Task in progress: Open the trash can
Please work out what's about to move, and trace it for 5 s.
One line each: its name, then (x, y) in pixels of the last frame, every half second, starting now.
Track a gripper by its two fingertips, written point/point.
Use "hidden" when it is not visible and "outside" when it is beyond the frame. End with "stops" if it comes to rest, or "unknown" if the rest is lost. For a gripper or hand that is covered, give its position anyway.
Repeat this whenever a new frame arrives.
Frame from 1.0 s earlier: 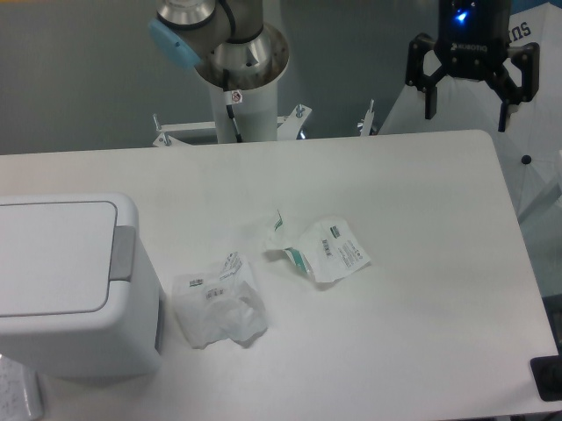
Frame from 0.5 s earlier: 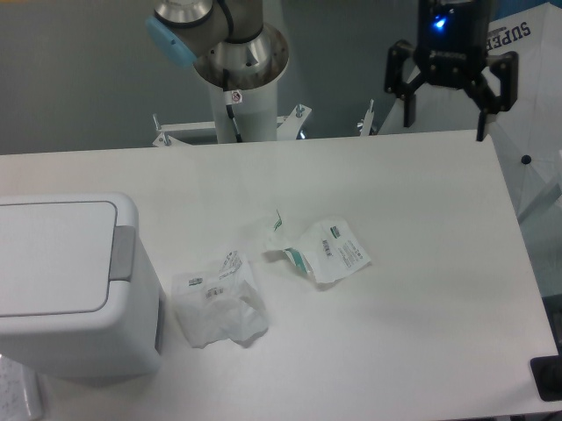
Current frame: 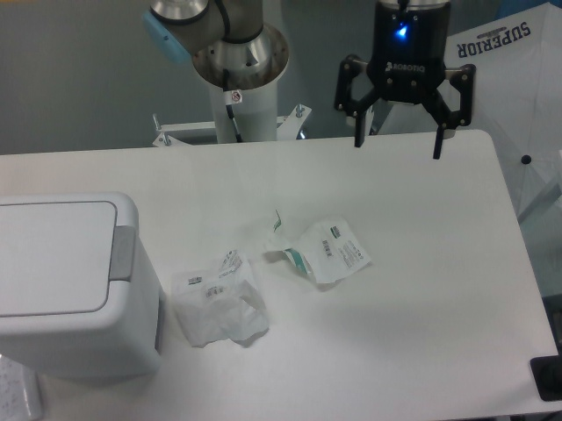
gripper: (433, 155)/(361, 144) (357, 193)/(279, 186) (262, 242)/(186, 236) (224, 256)/(150, 250) (210, 266)/(139, 259) (203, 267)/(133, 260) (199, 268)/(129, 260) (199, 269)/(129, 261) stops

